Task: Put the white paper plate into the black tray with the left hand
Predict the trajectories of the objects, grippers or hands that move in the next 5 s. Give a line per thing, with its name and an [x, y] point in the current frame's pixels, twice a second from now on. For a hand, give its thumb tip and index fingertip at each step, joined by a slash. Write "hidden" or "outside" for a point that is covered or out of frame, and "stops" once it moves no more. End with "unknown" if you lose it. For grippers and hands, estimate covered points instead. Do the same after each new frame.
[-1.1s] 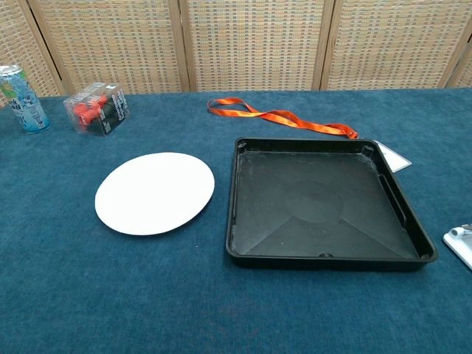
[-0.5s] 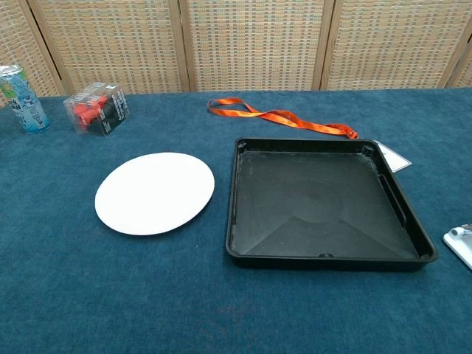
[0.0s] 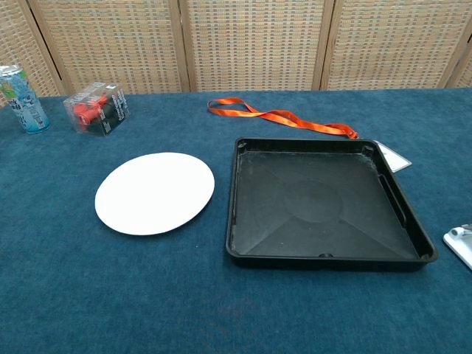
white paper plate: [155, 193] [155, 193] [155, 193] [155, 193] [155, 193] [156, 191] [158, 188] [160, 176] [181, 141] [243, 113] [301, 139]
left robot hand: outside [46, 210]/[78, 137] [99, 227]/[132, 172] [109, 236]/[139, 191] [119, 235]/[147, 194] [124, 229]/[150, 197] [128, 218]/[141, 205] [130, 191]/[135, 188] [151, 136]/[156, 131] [213, 94]/[220, 88] [272, 129]/[281, 117]

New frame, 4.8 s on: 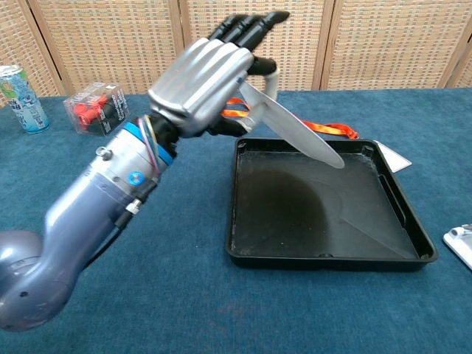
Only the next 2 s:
white paper plate: [291, 124] [317, 161] [329, 187] [324, 192] [324, 192]
left robot hand: [263, 106]/[270, 100] [285, 162]/[297, 143] [286, 196]/[316, 146] [213, 188]/[261, 97] [133, 176]/[173, 77]

